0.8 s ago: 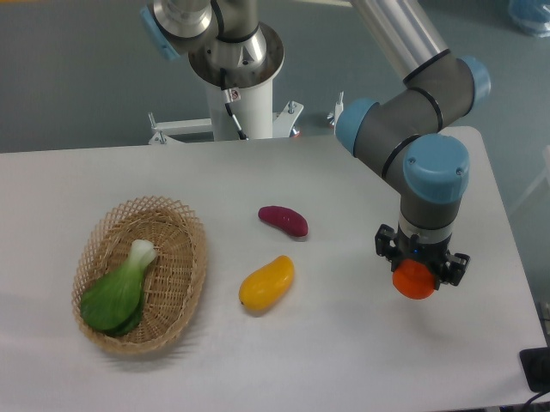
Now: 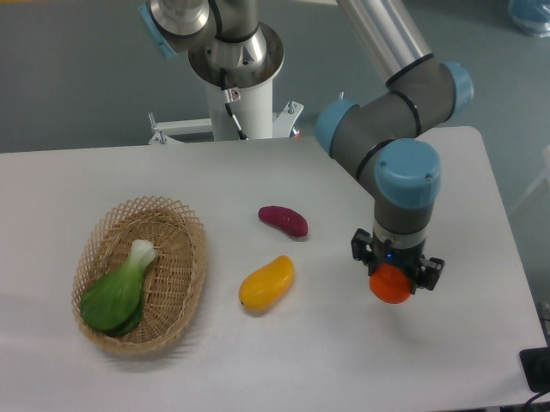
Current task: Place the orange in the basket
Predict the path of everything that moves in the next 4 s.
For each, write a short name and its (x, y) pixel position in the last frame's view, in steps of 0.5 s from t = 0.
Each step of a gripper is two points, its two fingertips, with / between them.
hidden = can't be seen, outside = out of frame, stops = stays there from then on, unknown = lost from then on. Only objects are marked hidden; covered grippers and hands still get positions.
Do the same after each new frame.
orange: (391, 283) (324, 292) (253, 301) (180, 304) (157, 313) stops
gripper: (409, 290)/(372, 274) (349, 296)/(315, 279) (270, 308)/(239, 289) (192, 312)/(166, 288) (155, 320)/(129, 291) (148, 327)/(114, 296) (287, 320)/(238, 301) (387, 296)/(337, 278) (401, 281)/(353, 258)

